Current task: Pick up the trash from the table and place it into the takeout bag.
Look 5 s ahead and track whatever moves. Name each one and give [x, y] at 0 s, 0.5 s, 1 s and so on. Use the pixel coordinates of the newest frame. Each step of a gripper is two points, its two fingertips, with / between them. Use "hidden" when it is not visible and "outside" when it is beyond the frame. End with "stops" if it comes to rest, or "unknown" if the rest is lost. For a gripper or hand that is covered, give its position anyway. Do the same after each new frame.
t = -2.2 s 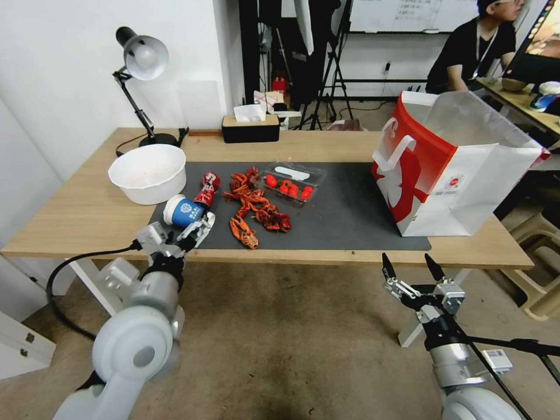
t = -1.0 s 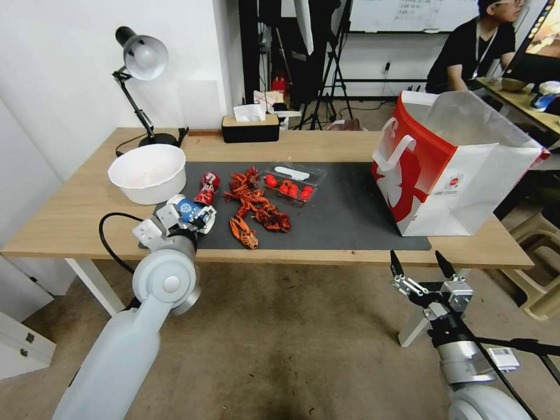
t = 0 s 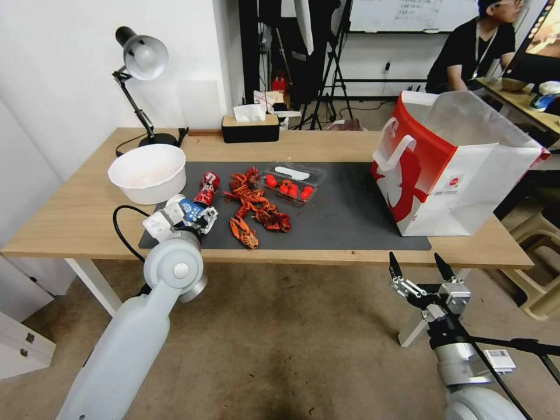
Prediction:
blue and white paper cup: [190, 213] [185, 208] [178, 213] [179, 190] [199, 142] [259, 110] [353, 87] [431, 68] [474, 88] [481, 114] hidden
robot's left gripper: [181, 230]/[211, 209] [185, 228]/[206, 212] [187, 226]/[196, 219] [184, 213]/[187, 211] [201, 161]/[204, 160] [257, 132]/[261, 132] [360, 104]/[364, 105] [434, 87]/[439, 89] [473, 107]/[476, 110] [464, 96]/[479, 116] [411, 87]/[445, 117]

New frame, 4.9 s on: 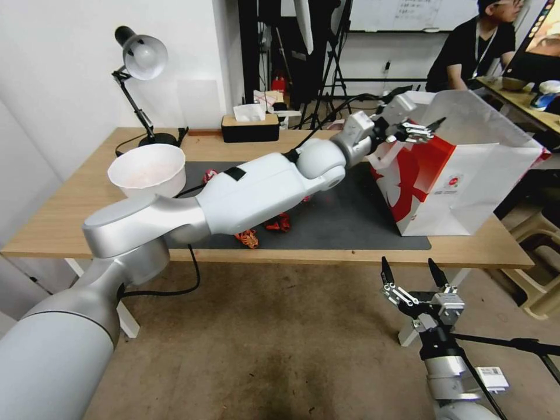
robot's left gripper: [424, 87]/[455, 117] [320, 96]/[361, 108] [281, 104]/[321, 114] [244, 139]/[284, 146] [201, 179]/[241, 180] [170, 229]/[213, 228] [172, 245]/[216, 243] [182, 235]/[223, 235] [193, 218]/[231, 219] [187, 185]/[222, 187] [191, 190]/[225, 193]

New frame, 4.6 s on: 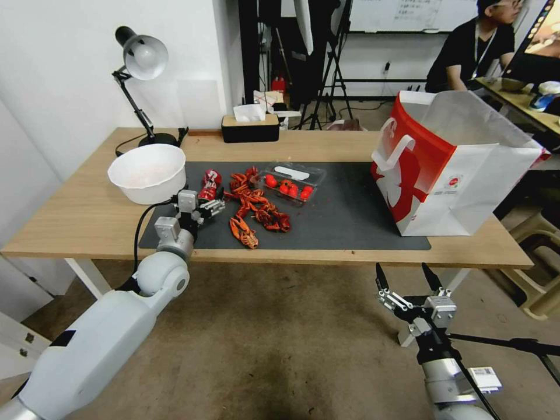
crushed red soda can: [208, 190] [209, 188] [209, 187] [237, 164] [306, 111] [380, 82] [460, 90] hidden hidden hidden hidden
robot's left gripper: [187, 184]/[222, 186] [192, 191]/[225, 193] [197, 196]/[215, 197] [198, 182]/[216, 183] [262, 127]/[279, 131] [358, 84]/[378, 90] [414, 86]/[435, 96] [458, 97]/[478, 112] [451, 91]/[481, 125] [346, 82]/[387, 96] [258, 117]/[299, 124]
robot's right gripper: [421, 264]/[377, 266] [422, 266]/[378, 267] [423, 266]/[379, 267] [422, 266]/[378, 267] [421, 267]/[377, 268] [427, 267]/[382, 268] [430, 270]/[385, 269] [430, 273]/[385, 272] [433, 275]/[388, 273] [428, 275]/[383, 275] [426, 271]/[382, 272]

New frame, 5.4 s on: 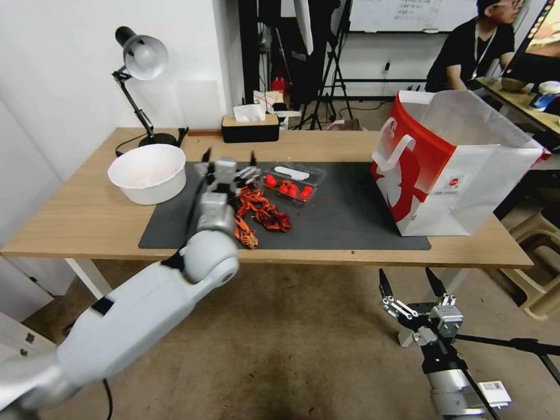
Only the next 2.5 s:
robot's left gripper: [212, 149]/[253, 152] [175, 187]/[218, 187] [161, 228]/[204, 228] [154, 257]/[198, 256] [158, 260]/[202, 259] unknown

